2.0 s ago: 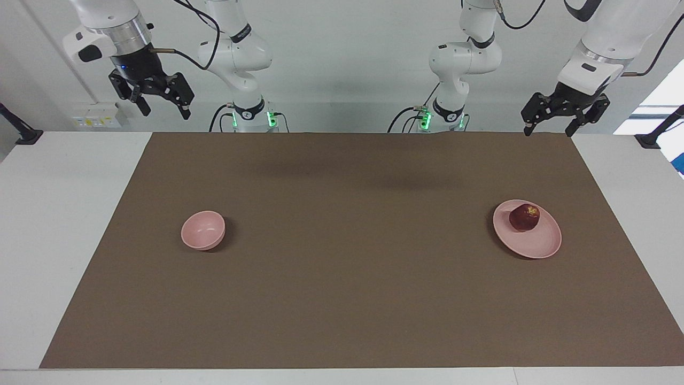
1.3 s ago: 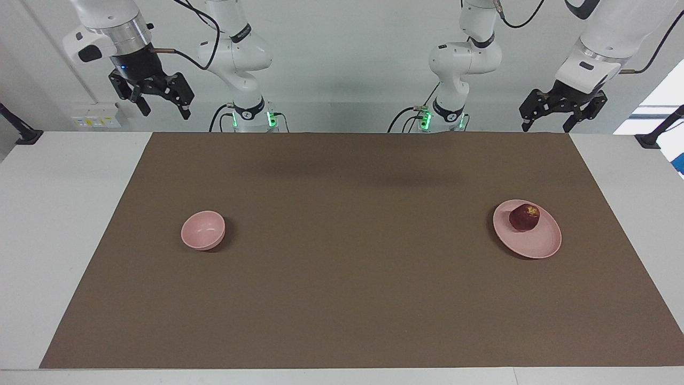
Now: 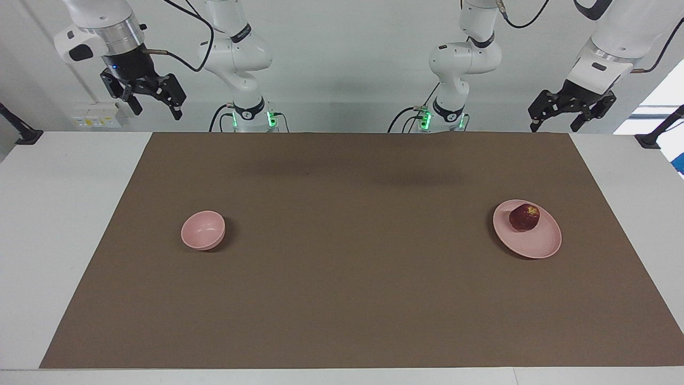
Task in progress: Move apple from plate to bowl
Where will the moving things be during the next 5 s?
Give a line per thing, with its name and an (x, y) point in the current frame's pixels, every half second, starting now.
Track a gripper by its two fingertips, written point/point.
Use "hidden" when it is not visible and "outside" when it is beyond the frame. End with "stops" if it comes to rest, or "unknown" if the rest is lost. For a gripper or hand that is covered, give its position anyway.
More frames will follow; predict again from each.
dark red apple: (524, 217) (524, 217) (524, 217) (524, 217) (524, 217) (524, 217) (525, 217) (522, 215) (507, 208) (445, 200) (397, 191)
robot's left gripper: (535, 129)/(573, 129) (539, 130)/(577, 129) (539, 155)/(575, 154) (542, 177)/(577, 179) (529, 199)/(562, 202) (524, 213)/(554, 216) (516, 215)/(545, 219) (517, 217)/(540, 220) (500, 205)/(524, 210) (436, 197)/(458, 202) (390, 187)/(410, 194)
robot's right gripper: (140, 112)/(178, 116) (140, 111)/(177, 116) (141, 112)/(178, 116) (141, 112)/(179, 116) (143, 111)/(180, 115) (143, 111)/(181, 115) (144, 111)/(181, 115) (144, 111)/(181, 115) (159, 116)/(195, 118) (194, 129)/(224, 131) (234, 130)/(253, 138)

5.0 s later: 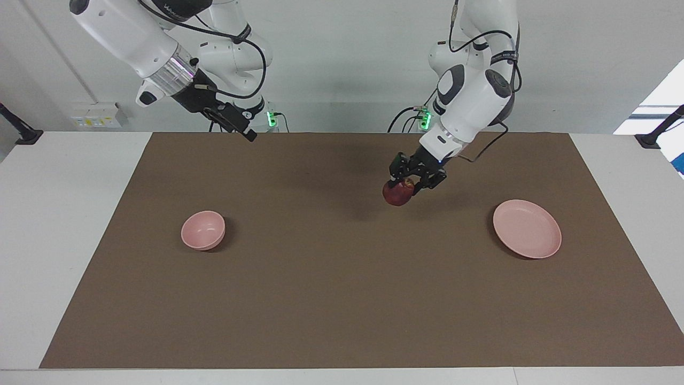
dark red apple: (398, 191) (353, 178) (322, 163) (309, 151) (305, 145) stops
robot's left gripper: (391, 187)/(411, 194) (344, 172)/(363, 182) (316, 154)/(334, 167) (303, 140)/(322, 155) (297, 131)/(316, 148) stops
robot's right gripper: (233, 130)/(253, 138) (261, 136)/(271, 152) (278, 145)/(284, 166) (291, 150)/(299, 171) (294, 151)/(303, 171) (295, 148)/(303, 169) (297, 147)/(305, 167) (298, 144)/(306, 164) (301, 139)/(309, 158) stops

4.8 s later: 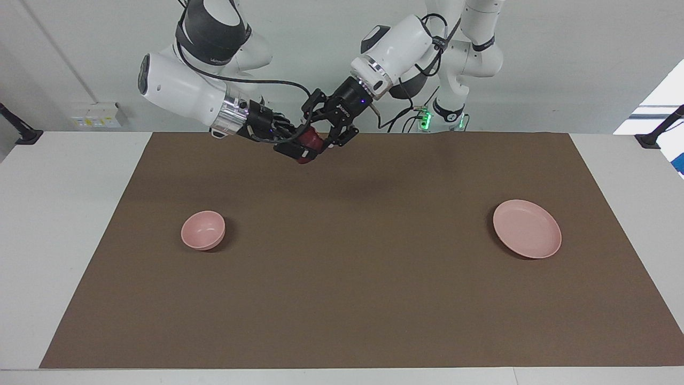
dark red apple: (306, 145) (306, 145) (304, 146) (297, 147) (275, 150) (241, 167) (208, 195) (198, 209) (198, 215) (200, 219) (199, 220)
robot's left gripper: (298, 134)/(316, 151) (298, 134)/(316, 151) (297, 134)/(317, 151) (294, 129)/(319, 150) (313, 141)/(337, 157) (367, 167)/(394, 175) (400, 178)/(430, 184) (461, 176)/(496, 181) (523, 131)/(561, 136) (525, 114)/(566, 119) (535, 113)/(575, 116)
robot's right gripper: (306, 138)/(315, 155) (304, 140)/(312, 156) (304, 141)/(312, 156) (299, 142)/(306, 158) (273, 142)/(281, 157) (235, 159)/(251, 169) (199, 197)/(223, 200) (187, 210)/(211, 211) (188, 215)/(212, 215) stops

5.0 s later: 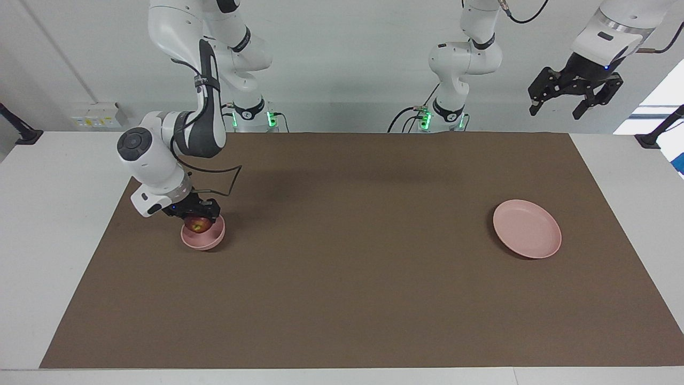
robot's right gripper: (189, 219)/(213, 220) (189, 224)/(214, 225) (192, 228)/(216, 228) (194, 229)/(217, 230) (189, 229)/(219, 230) (178, 222)/(209, 223) (163, 186)/(198, 187) (151, 139)/(188, 139) (142, 112)/(180, 112) stops

